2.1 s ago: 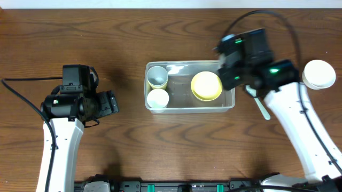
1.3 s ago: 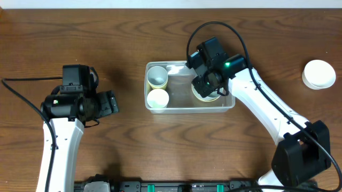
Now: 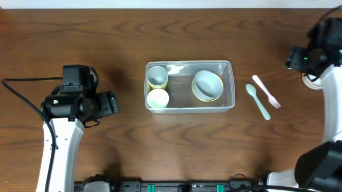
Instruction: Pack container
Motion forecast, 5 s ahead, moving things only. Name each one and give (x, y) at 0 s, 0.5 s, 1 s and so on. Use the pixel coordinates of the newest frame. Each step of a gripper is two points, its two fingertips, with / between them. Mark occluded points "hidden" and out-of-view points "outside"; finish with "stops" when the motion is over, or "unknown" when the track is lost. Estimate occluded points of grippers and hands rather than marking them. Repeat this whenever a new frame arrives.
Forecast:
white bowl: (319, 75) (319, 75) (317, 77) (316, 79) (315, 81) (285, 63) (259, 49) hidden (218, 79) (211, 82) (209, 83)
robot's right gripper: (290, 60)/(311, 66) (298, 67)/(318, 73) (298, 72)/(317, 77) (298, 77)/(307, 79) (301, 78)/(302, 78) (286, 46)/(286, 46) (225, 72)/(225, 72) (211, 79)/(211, 79) (207, 80)/(207, 80) (199, 84)/(210, 78) (203, 81)/(213, 76)

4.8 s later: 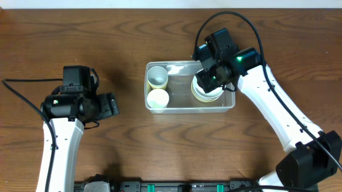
robot's right gripper: (199, 84)/(208, 79) (235, 55)/(264, 50) (257, 82)/(284, 78) (245, 94)/(266, 89) (241, 98)/(260, 93) (239, 97)/(259, 91) (242, 96)/(258, 92) (244, 95)/(255, 92) (245, 95)/(254, 92) stops

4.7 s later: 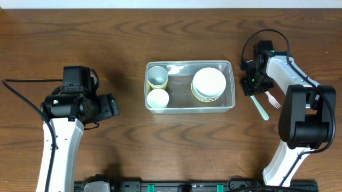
mint green spoon: (256, 102) hidden hidden hidden (181, 92) (176, 96) stops
robot's right gripper: (246, 94)/(253, 92) (248, 84)/(255, 82) (207, 77)/(212, 70) (185, 93)/(188, 86) (186, 98)/(190, 87) (186, 98)/(190, 87) (189, 89)/(199, 77) (280, 57)/(306, 52) (270, 83)/(289, 75) (259, 93)/(273, 86) (259, 96)/(273, 89)

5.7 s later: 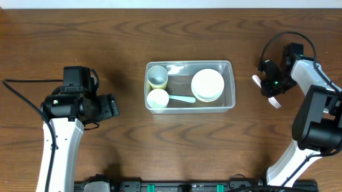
pale pink fork: (267, 92) (267, 90) (265, 79) (248, 69) (212, 89) (191, 103) (192, 106) (194, 108) stops
robot's left gripper: (89, 116)/(114, 108) (89, 116)/(114, 108) (89, 115)/(114, 107) (89, 115)/(114, 107) (89, 116)/(114, 108) (89, 116)/(114, 108) (89, 116)/(114, 108) (93, 115)/(120, 108) (97, 76)/(128, 74) (98, 74)/(128, 73) (90, 113)/(121, 112)
robot's right gripper: (263, 94)/(270, 91) (266, 92)/(268, 91) (270, 79)/(272, 78) (227, 71)/(229, 69) (194, 96)/(195, 94) (190, 101)/(190, 99) (189, 106)/(191, 93) (187, 92)/(194, 77) (252, 54)/(283, 50) (261, 65)/(292, 66) (273, 94)/(308, 98)

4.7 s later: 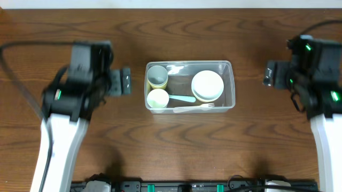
robot's left gripper: (94, 79)/(126, 77) (87, 126)/(118, 125) (85, 128)/(117, 126) (85, 128)/(117, 126) (85, 128)/(117, 126) (86, 128)/(117, 126) (86, 128)/(117, 126) (86, 128)/(117, 126) (84, 130)/(116, 128) (83, 133)/(112, 127) (88, 110)/(115, 106)
robot's right gripper: (266, 67)/(300, 68) (269, 112)/(303, 118) (268, 116)/(301, 123) (268, 116)/(301, 123) (258, 124)/(290, 126) (253, 104)/(286, 102) (245, 109)/(275, 105) stops

